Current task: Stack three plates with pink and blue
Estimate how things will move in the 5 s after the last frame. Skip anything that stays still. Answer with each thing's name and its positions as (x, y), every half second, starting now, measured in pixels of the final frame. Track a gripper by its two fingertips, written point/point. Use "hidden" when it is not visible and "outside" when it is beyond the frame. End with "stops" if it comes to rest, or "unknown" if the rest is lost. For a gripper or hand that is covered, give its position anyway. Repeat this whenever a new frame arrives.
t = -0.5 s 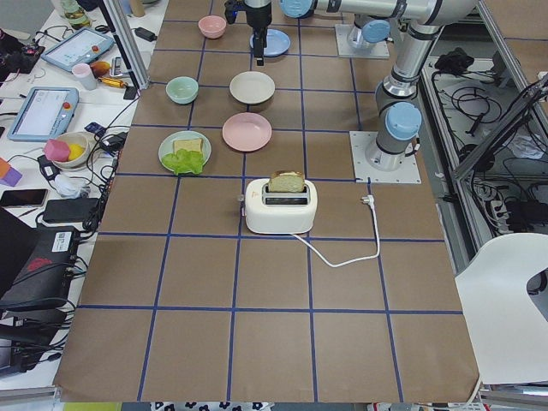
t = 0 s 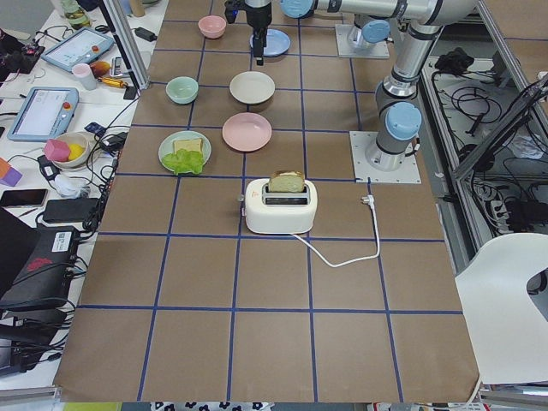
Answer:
pink plate: (247, 132) (247, 132) (247, 132) (247, 132) (247, 132) (247, 132) (247, 133) (247, 133) (246, 109) (245, 82) (250, 82)
blue plate: (270, 43) (270, 43) (270, 43) (270, 43) (270, 43) (270, 43) (270, 43) (270, 43) (267, 42) (264, 41) (258, 35)
right gripper: (260, 65)/(259, 62) (260, 66)/(259, 63) (259, 68)/(258, 64) (257, 73)/(256, 69) (249, 104)/(249, 99) (253, 117)/(252, 113) (253, 117)/(252, 114) (253, 117)/(253, 115) (250, 93)/(250, 90) (248, 65)/(248, 63) (253, 65)/(253, 63)
left gripper: (233, 15)/(233, 13) (234, 15)/(234, 13) (234, 15)/(234, 12) (238, 14)/(238, 11) (255, 15)/(255, 12) (264, 25)/(263, 22) (267, 29)/(266, 26) (270, 33)/(269, 29) (268, 32)/(268, 29) (266, 30)/(266, 28) (261, 23)/(261, 22)

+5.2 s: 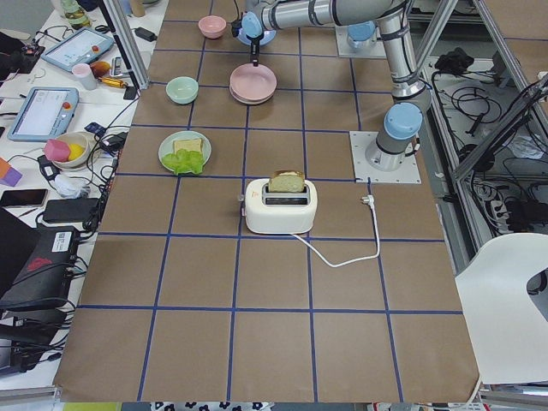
blue plate: (256, 32) (253, 36) (250, 39) (248, 50) (249, 67) (250, 77) (252, 81) stops
right gripper: (255, 66)/(255, 64) (251, 65)/(251, 62) (246, 64)/(246, 60) (250, 58)/(250, 54) (259, 53)/(258, 49) (261, 54)/(261, 51) stops
left gripper: (259, 21)/(259, 19) (257, 24)/(257, 22) (255, 27)/(255, 25) (254, 37)/(254, 35) (255, 52)/(255, 50) (257, 61)/(257, 60) (251, 55)/(251, 53) (243, 45)/(242, 42) (235, 21)/(234, 18) (233, 15)/(233, 13) (233, 15)/(233, 13)

